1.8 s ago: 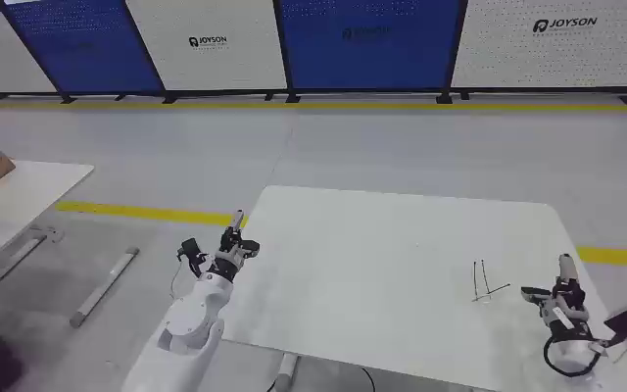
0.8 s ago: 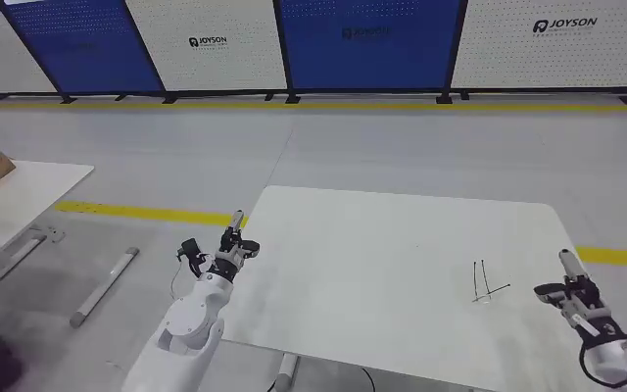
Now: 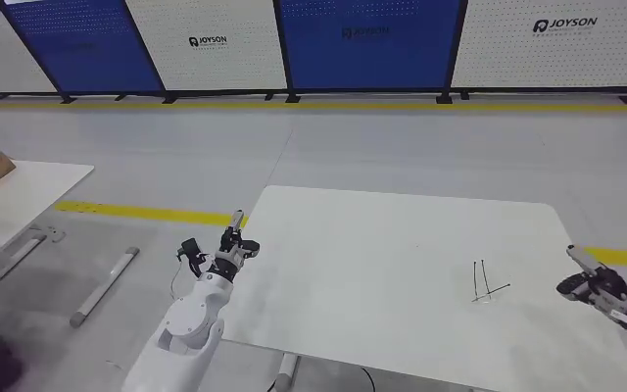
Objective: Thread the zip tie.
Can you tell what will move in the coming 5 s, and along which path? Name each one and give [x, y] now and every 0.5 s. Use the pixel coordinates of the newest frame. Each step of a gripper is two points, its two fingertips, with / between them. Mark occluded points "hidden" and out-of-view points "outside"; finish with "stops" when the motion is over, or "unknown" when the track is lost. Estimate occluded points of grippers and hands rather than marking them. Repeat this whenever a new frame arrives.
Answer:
robot's right gripper: [569, 247]/[561, 280] [527, 264]/[544, 298] [521, 262]/[541, 297] [506, 272]/[534, 288] [505, 270]/[536, 287] [496, 269]/[524, 283] [493, 270]/[522, 287] [487, 272]/[516, 292] [494, 276]/[508, 288] [494, 278]/[506, 289] [497, 283]/[502, 287]

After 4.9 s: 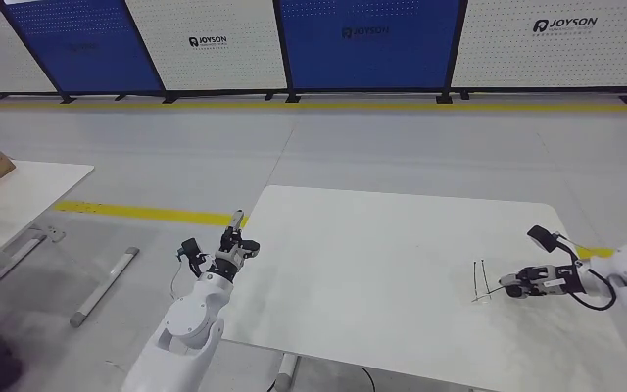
black zip tie: [492, 292] [493, 284] [494, 277] [491, 269] [470, 262] [449, 255] [429, 248] [412, 246] [399, 250] [384, 252] [378, 250]
robot's left gripper: [252, 242]/[239, 209] [252, 242]/[239, 209] [252, 242]/[239, 209] [252, 242]/[239, 209] [252, 242]/[239, 209] [252, 242]/[239, 209] [252, 238]/[240, 207] [292, 253]/[303, 233] [326, 259]/[338, 249] [335, 262]/[350, 252] [358, 266]/[363, 246]
robot's right gripper: [496, 281]/[504, 288] [498, 285]/[499, 285] [506, 268]/[506, 269] [510, 263]/[510, 263] [466, 246]/[466, 247] [450, 246]/[450, 247] [446, 240]/[446, 240] [430, 241]/[430, 241] [408, 246]/[408, 246] [400, 245]/[400, 245] [385, 245]/[385, 246]

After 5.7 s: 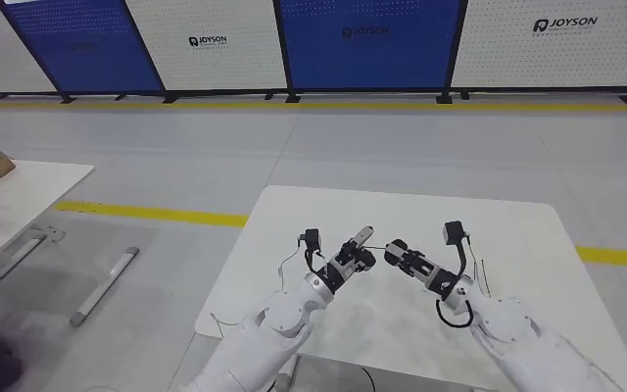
black zip tie: [369, 247] [369, 247] [370, 246] [370, 245] [356, 240] [344, 240] [324, 225] [303, 229] [329, 236] [341, 245] [327, 230]
robot's left gripper: [369, 253]/[370, 226] [368, 253]/[370, 231] [377, 248]/[379, 238] [379, 242]/[379, 242] [372, 237]/[372, 237] [347, 237]/[347, 237] [332, 220]/[332, 220] [299, 220]/[299, 220] [334, 230]/[334, 230] [345, 240]/[345, 240] [331, 224]/[331, 224]
robot's right gripper: [385, 245]/[385, 246] [385, 245]/[385, 246] [385, 245]/[385, 246] [385, 245]/[385, 246] [398, 239]/[398, 253] [420, 238]/[414, 258] stops

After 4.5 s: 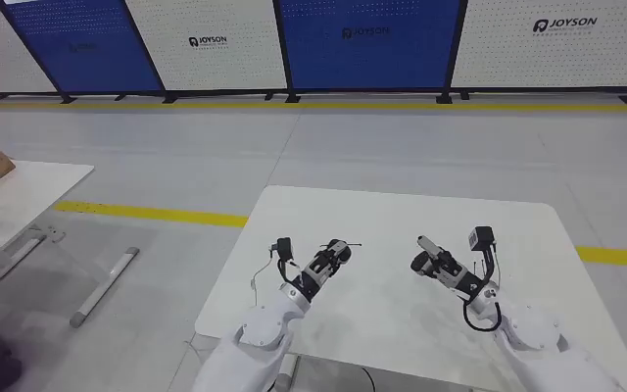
black zip tie: [341, 245] [327, 230] [330, 246] [346, 255] [359, 264] [360, 276] stops
robot's left gripper: [345, 240]/[345, 240] [331, 224]/[331, 224] [334, 240]/[334, 240] [359, 245]/[359, 244] [364, 258]/[364, 258] [365, 274]/[365, 273] stops
robot's right gripper: [420, 238]/[414, 258] [420, 238]/[414, 258] [420, 238]/[414, 258] [420, 238]/[414, 258] [420, 238]/[414, 258] [420, 238]/[414, 258] [417, 241]/[418, 256] [436, 225]/[462, 239] [440, 233]/[483, 242] [439, 238]/[490, 247] [443, 248]/[493, 260]

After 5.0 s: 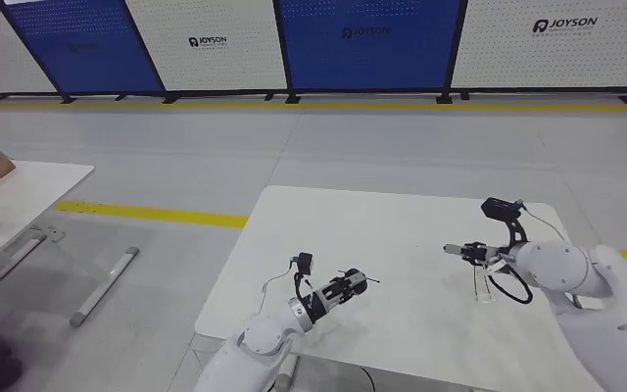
robot's right gripper: [443, 248]/[493, 260] [444, 251]/[494, 263] [452, 274]/[508, 271] [446, 287]/[499, 277] [445, 283]/[496, 275] [465, 282]/[494, 281] [465, 280]/[490, 280] [464, 281]/[484, 282] [464, 282]/[480, 283] stops

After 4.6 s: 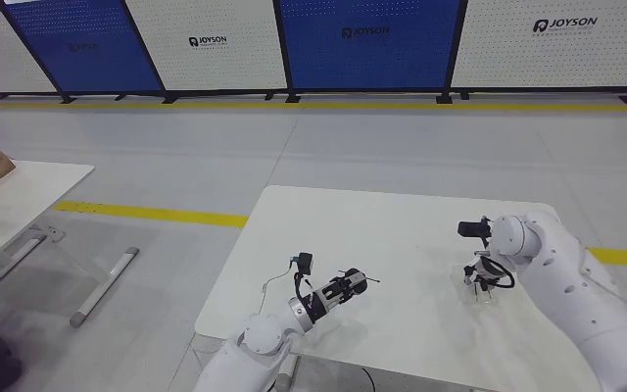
black zip tie: [475, 280] [474, 280] [473, 279] [476, 273] [480, 267] [475, 269] [461, 264] [444, 261] [431, 260] [424, 261] [423, 261]
robot's left gripper: [365, 272]/[365, 272] [365, 272]/[365, 272] [365, 272]/[365, 272] [365, 272]/[365, 272] [365, 272]/[365, 272] [365, 272]/[365, 272] [365, 266]/[365, 265] [360, 259]/[360, 259] [369, 264]/[369, 264] stops
robot's right gripper: [462, 283]/[480, 284] [461, 284]/[478, 285] [467, 283]/[467, 283] [469, 282]/[470, 282] [474, 271]/[475, 271] [469, 267]/[470, 267] [448, 259]/[449, 259] [439, 255]/[440, 255] [426, 256]/[427, 256] [416, 257]/[416, 257] [416, 258]/[416, 258]

